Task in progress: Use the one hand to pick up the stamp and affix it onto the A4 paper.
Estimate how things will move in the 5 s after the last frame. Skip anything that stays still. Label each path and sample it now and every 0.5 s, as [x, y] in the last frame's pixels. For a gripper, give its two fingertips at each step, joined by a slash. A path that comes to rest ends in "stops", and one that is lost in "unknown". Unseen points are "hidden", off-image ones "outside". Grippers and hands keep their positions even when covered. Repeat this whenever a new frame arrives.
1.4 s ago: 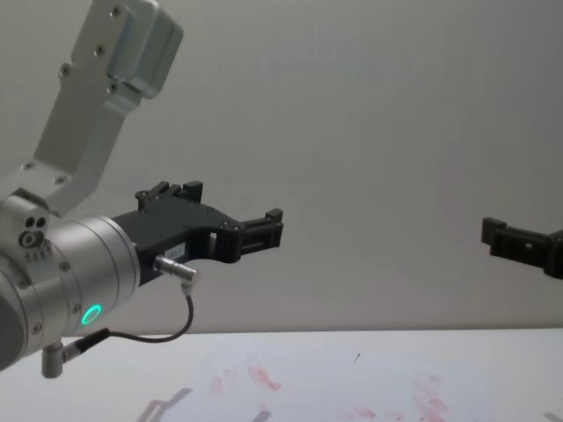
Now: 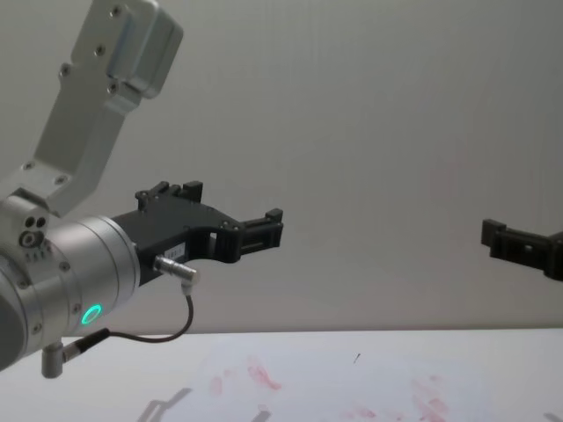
wooden block stamp: hidden hidden hidden hidden hidden hidden hidden [547, 393] [479, 369] [416, 375] [408, 411]
right gripper: [489, 231]/[561, 210] outside outside outside outside outside outside [552, 404]/[561, 394] [481, 376]/[501, 366] [418, 382]/[443, 370] [409, 416]/[434, 408]

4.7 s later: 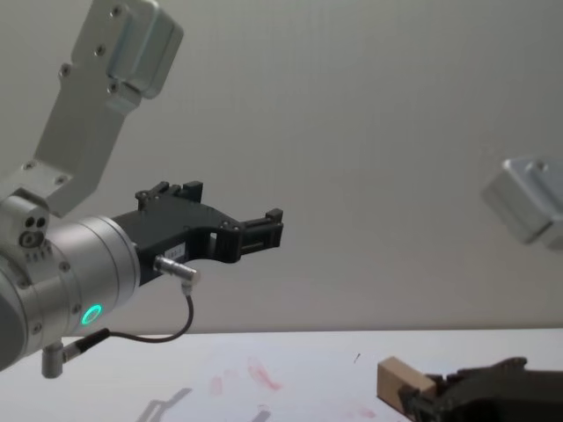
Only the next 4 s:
wooden block stamp: [406, 389] [411, 418] [418, 420] [428, 397] [464, 311] [542, 332] hidden hidden hidden
white paper with red ink marks: [333, 392] [334, 393] [339, 394] [344, 386] stops
right gripper: [406, 397]/[431, 386] [412, 420]/[437, 417] [421, 420]/[446, 420] [430, 401]/[455, 399] [466, 322]/[488, 313] [547, 342]/[561, 332] outside outside outside

